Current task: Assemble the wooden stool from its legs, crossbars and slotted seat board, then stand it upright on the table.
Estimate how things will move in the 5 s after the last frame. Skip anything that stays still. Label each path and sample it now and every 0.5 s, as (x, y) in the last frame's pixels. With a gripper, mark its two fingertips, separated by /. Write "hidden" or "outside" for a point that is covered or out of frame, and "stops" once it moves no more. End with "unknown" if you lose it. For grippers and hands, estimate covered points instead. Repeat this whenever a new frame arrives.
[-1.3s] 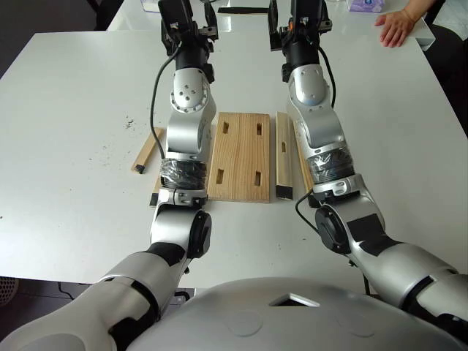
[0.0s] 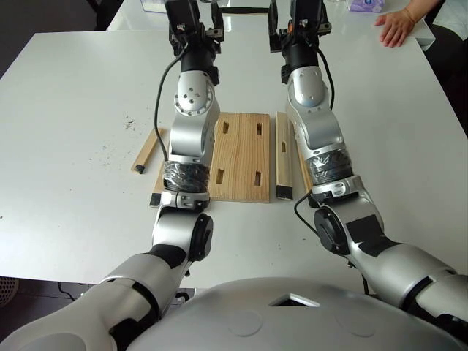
short wooden crossbar: (148, 151) (148, 151) (148, 151) (148, 151) (148, 151) (148, 150) (149, 150) (150, 150) (164, 22) (227, 3) (243, 18)
left gripper: (173, 4)/(214, 1) (172, 10)/(213, 6) (171, 15)/(213, 11) (164, 28)/(203, 25) (130, 70)/(160, 73) (123, 105)/(145, 110) (133, 134)/(149, 139) (140, 157)/(152, 161) (155, 48)/(168, 45) (214, 7)/(233, 12) (226, 30)/(242, 39)
right gripper: (273, 0)/(319, 0) (270, 1)/(316, 1) (268, 1)/(313, 2) (266, 4)/(311, 5) (270, 18)/(311, 18) (274, 22)/(314, 23) (279, 20)/(319, 22) (291, 17)/(331, 23) (281, 11)/(308, 18) (311, 0)/(329, 0) (301, 0)/(316, 0)

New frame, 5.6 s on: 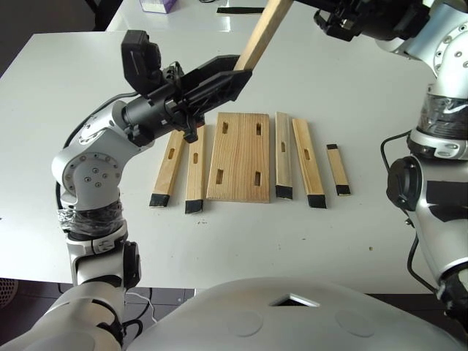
short wooden crossbar: (262, 35) (286, 45) (308, 80) (316, 129) (314, 145) (313, 143) (314, 138) (312, 134) stops
left gripper: (241, 56)/(252, 71) (223, 82)/(234, 93) (194, 86)/(206, 90) (169, 71)/(182, 67) (176, 74)/(189, 70) (181, 73)/(194, 70) (182, 70)/(195, 67) (173, 70)/(185, 67) (174, 69)/(186, 65) (176, 71)/(188, 68) (160, 68)/(172, 62)
right gripper: (289, 0)/(300, 0) (287, 21)/(295, 11) (292, 68)/(297, 53) (301, 127)/(302, 113) (299, 145)/(299, 131) (298, 141)/(299, 128) (296, 138)/(299, 123) (299, 111)/(308, 89) (279, 87)/(292, 66) (276, 89)/(291, 71) (262, 131)/(275, 108)

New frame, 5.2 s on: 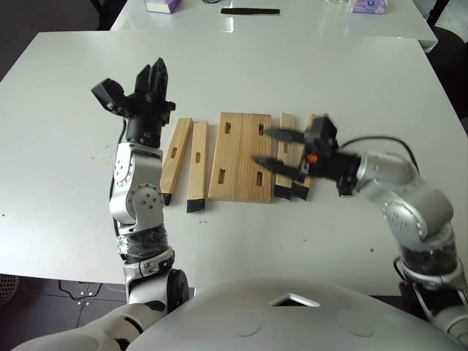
short wooden crossbar: (314, 132) (314, 132) (314, 132) (320, 132) (316, 130) (312, 128) (309, 127) (322, 81) hidden hidden (310, 11)
wooden leg with black tip: (306, 156) (306, 156) (306, 156) (306, 155) (303, 153) (301, 151) (299, 148) (309, 63) (323, 9) (310, 25) (276, 43)
left gripper: (148, 64)/(161, 58) (126, 67)/(144, 58) (124, 53)/(146, 39) (137, 45)/(159, 34) (137, 45)/(159, 34) (137, 45)/(158, 34) (136, 45)/(158, 34) (186, 29)/(201, 21) (211, 0)/(231, 0) (224, 0)/(245, 0) (244, 4)/(262, 2)
right gripper: (252, 157)/(263, 131) (282, 194)/(299, 179) (294, 163)/(317, 152) (289, 170)/(309, 164) (292, 168)/(311, 163) (294, 166)/(313, 162) (297, 165)/(315, 162) (306, 75)/(326, 73) (322, 8)/(340, 5) (318, 42)/(333, 29) (309, 88)/(317, 63)

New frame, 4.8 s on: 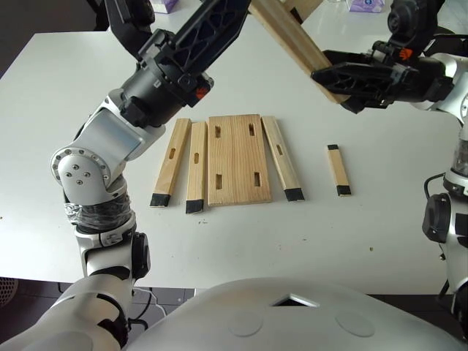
short wooden crossbar: (310, 4) (309, 23) (305, 26) (293, 24) (265, 18) (249, 72) (233, 127) (231, 146) (231, 150) (233, 154) (237, 159)
wooden leg with black tip: (287, 37) (260, 53) (254, 55) (243, 53) (223, 48) (205, 92) (186, 136) (181, 152) (179, 153) (183, 153) (189, 157)
left gripper: (238, 0)/(256, 0) (252, 10)/(271, 6) (251, 17)/(271, 14) (240, 21)/(259, 18) (218, 18)/(233, 14) (209, 69)/(220, 77) (200, 120)/(207, 140) (198, 137)/(204, 161) (197, 139)/(202, 163) (202, 141)/(204, 164) (209, 146)/(210, 169)
right gripper: (311, 75)/(322, 52) (306, 106)/(310, 80) (302, 108)/(305, 83) (300, 106)/(299, 80) (306, 107)/(303, 82) (315, 92)/(323, 79) (325, 78)/(343, 76) (331, 83)/(351, 84) (333, 90)/(353, 92) (329, 102)/(348, 102) (321, 116)/(340, 116)

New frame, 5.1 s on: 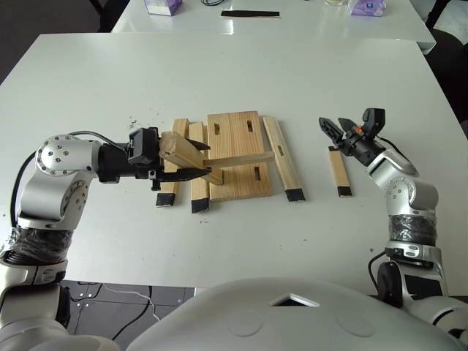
wooden leg with black tip: (173, 162) (172, 162) (172, 162) (172, 162) (167, 159) (151, 140) (135, 121) (162, 18) (222, 33) (234, 38) (246, 43)
left gripper: (211, 148)/(212, 170) (199, 162)/(205, 186) (162, 141)/(167, 170) (153, 147)/(172, 165) (158, 166)/(177, 171) (143, 149)/(161, 150) (127, 132)/(146, 129) (167, 0)/(183, 0) (223, 11)/(235, 37) (225, 29)/(237, 59) (227, 48)/(239, 81)
right gripper: (320, 118)/(339, 118) (328, 121)/(347, 123) (338, 119)/(357, 125) (340, 120)/(361, 127) (337, 126)/(357, 132) (340, 118)/(360, 125) (342, 110)/(363, 117) (344, 0)/(366, 0) (296, 0)/(314, 0) (270, 15)/(280, 3) (243, 29)/(246, 6)

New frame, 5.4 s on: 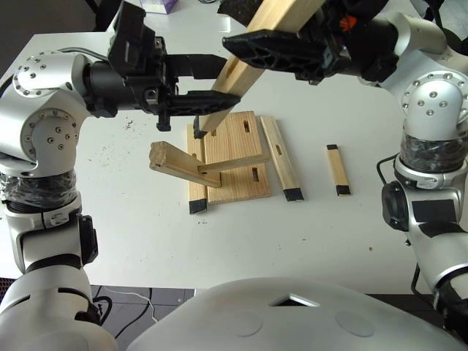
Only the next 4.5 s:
short wooden crossbar: (235, 162) (235, 162) (235, 162) (235, 162) (235, 162) (237, 164) (241, 167) (247, 167) (246, 161) (243, 155)
wooden leg with black tip: (186, 165) (186, 165) (186, 165) (186, 165) (186, 165) (187, 166) (190, 168) (197, 164) (196, 156) (193, 149)
wooden leg with black tip: (256, 48) (275, 76) (293, 104) (302, 130) (298, 145) (300, 146) (302, 145) (302, 149) (297, 151) (292, 148)
slotted wooden seat board: (235, 157) (235, 157) (235, 157) (235, 157) (235, 157) (237, 158) (241, 160) (248, 159) (248, 155) (247, 151)
left gripper: (228, 62)/(241, 99) (184, 48)/(199, 66) (139, 33)/(157, 32) (119, 25)/(139, 13) (133, 27)/(153, 17) (139, 34)/(159, 24) (139, 38)/(158, 29) (138, 40)/(157, 31) (121, 8)/(142, 6) (231, 0)/(257, 0)
right gripper: (222, 41)/(219, 9) (245, 71)/(245, 44) (268, 101)/(271, 79) (278, 131)/(282, 110) (274, 151)/(276, 127) (275, 153)/(276, 130) (277, 152)/(276, 130) (278, 159)/(276, 136) (273, 162)/(272, 139) (267, 159)/(268, 135)

